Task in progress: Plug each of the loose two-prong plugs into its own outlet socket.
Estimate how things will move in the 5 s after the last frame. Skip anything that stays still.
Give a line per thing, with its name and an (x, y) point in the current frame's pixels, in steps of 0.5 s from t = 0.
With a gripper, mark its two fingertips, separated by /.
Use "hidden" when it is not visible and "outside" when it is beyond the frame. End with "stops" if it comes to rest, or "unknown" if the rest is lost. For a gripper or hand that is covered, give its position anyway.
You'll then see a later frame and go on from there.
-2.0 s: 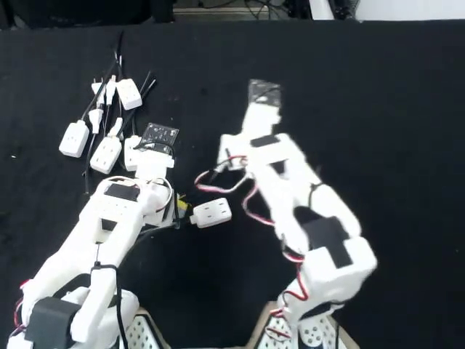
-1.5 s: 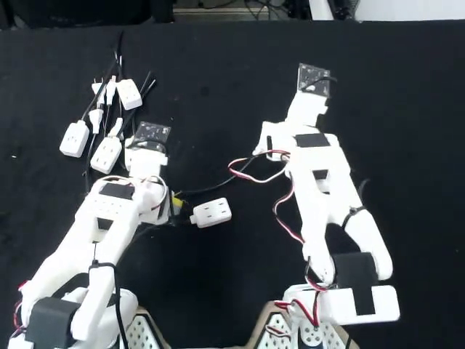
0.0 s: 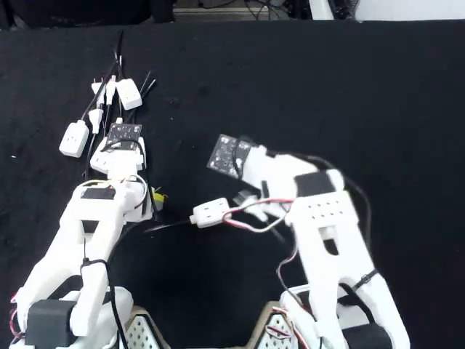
white two-prong plug with black cord: (248, 203) (240, 209) hidden hidden hidden hidden hidden hidden hidden hidden hidden
right gripper: (240, 205)/(246, 194) (237, 215)/(244, 204) (233, 217)/(240, 208) (227, 218)/(235, 209) (278, 185)/(284, 176) (298, 196)/(304, 187) (272, 222)/(279, 212) (257, 230)/(264, 221) (248, 228)/(255, 218) (240, 225)/(246, 216) (219, 220)/(226, 210)

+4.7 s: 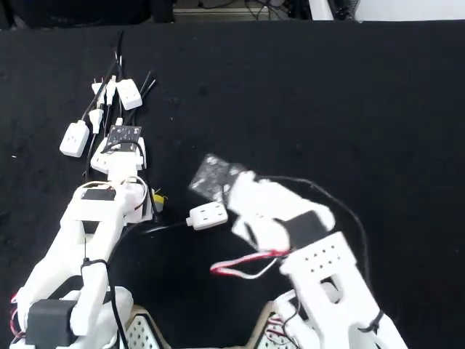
white two-prong plug with black cord: hidden hidden (174, 204) (174, 205) (177, 207) (181, 207) (182, 206) (182, 206) (182, 206) (203, 196) (216, 191)
left gripper: (131, 198)/(166, 198) (129, 190)/(166, 190) (127, 181)/(166, 182) (127, 177)/(165, 180) (128, 175)/(166, 179) (127, 174)/(168, 177) (127, 174)/(168, 176) (126, 174)/(167, 176) (128, 174)/(168, 177) (127, 177)/(167, 180) (117, 177)/(156, 177)
right gripper: (236, 224)/(243, 214) (208, 217)/(215, 208) (179, 211)/(187, 201) (167, 209)/(175, 199) (169, 209)/(177, 199) (171, 208)/(179, 198) (171, 207)/(180, 197) (171, 207)/(181, 196) (171, 207)/(182, 196) (191, 198)/(201, 187) (207, 195)/(217, 185)

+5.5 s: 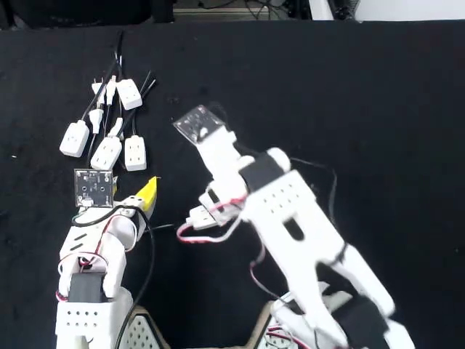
right gripper: (206, 200)/(215, 192) (210, 204)/(216, 195) (214, 207)/(217, 199) (215, 206)/(217, 198) (219, 203)/(221, 194) (220, 207)/(222, 198) (220, 209)/(222, 200) (217, 210)/(219, 202) (219, 209)/(221, 200) (218, 208)/(220, 199) (213, 209)/(215, 201)

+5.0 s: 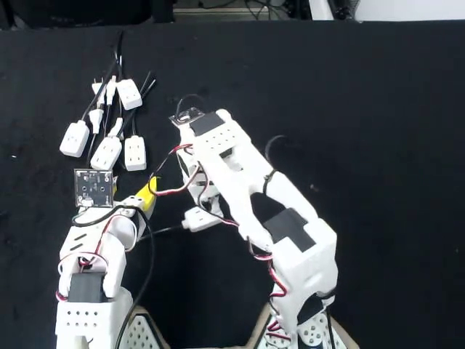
white outlet socket with black cord: (203, 217) (204, 218) (204, 219) (204, 219) (204, 221) (205, 226) (236, 195) (326, 145) (391, 136) (407, 136) (413, 139)
left gripper: (117, 177)/(156, 177) (117, 177)/(156, 177) (112, 177)/(151, 176) (93, 180)/(130, 173) (60, 187)/(93, 169) stops
right gripper: (213, 209)/(215, 201) (212, 212)/(218, 202) (208, 212)/(221, 200) (204, 213)/(220, 197) (206, 229)/(212, 206) (205, 235)/(206, 214) (234, 201)/(242, 187) (318, 147)/(336, 142) (382, 137)/(401, 136) (398, 136)/(417, 136) (404, 138)/(423, 140)

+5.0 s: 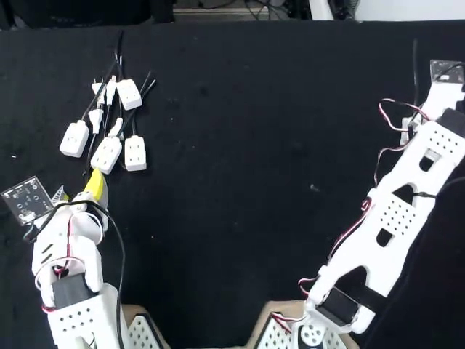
white outlet socket with black cord: (413, 139) (411, 141) (404, 142) hidden (403, 147) (407, 146) (410, 143) (411, 143) (412, 144) (410, 145) (407, 147)
white two-prong plug with black cord: hidden hidden (389, 154) hidden hidden hidden (397, 154) (399, 153) (399, 153) (394, 156) (390, 158)
right gripper: (404, 138)/(423, 140) (402, 140)/(423, 141) (395, 135)/(420, 135) (388, 127)/(414, 128) (383, 132)/(409, 135) (393, 140)/(418, 141) (401, 140)/(425, 141) (404, 141)/(428, 142) (404, 142)/(428, 143) (401, 142)/(426, 143) (398, 141)/(423, 143)

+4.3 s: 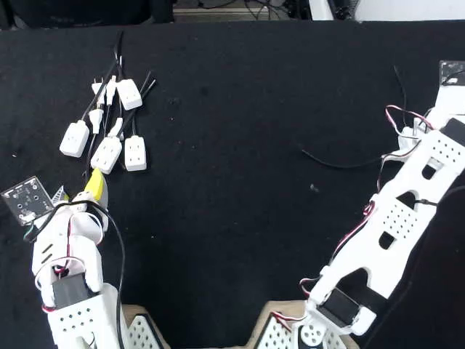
left gripper: (62, 186)/(97, 168) (62, 186)/(97, 168) (62, 186)/(97, 168) (62, 186)/(97, 168) (62, 186)/(97, 168) (62, 186)/(97, 168) (63, 186)/(97, 168) (85, 181)/(123, 172) (89, 178)/(129, 173) (88, 169)/(126, 168) (89, 156)/(124, 160)
right gripper: (402, 142)/(427, 143) (399, 142)/(424, 143) (397, 141)/(421, 143) (405, 135)/(429, 137) (368, 138)/(392, 138) (319, 144)/(342, 140) (257, 163)/(276, 154) (211, 194)/(225, 184) (207, 200)/(219, 191) stops

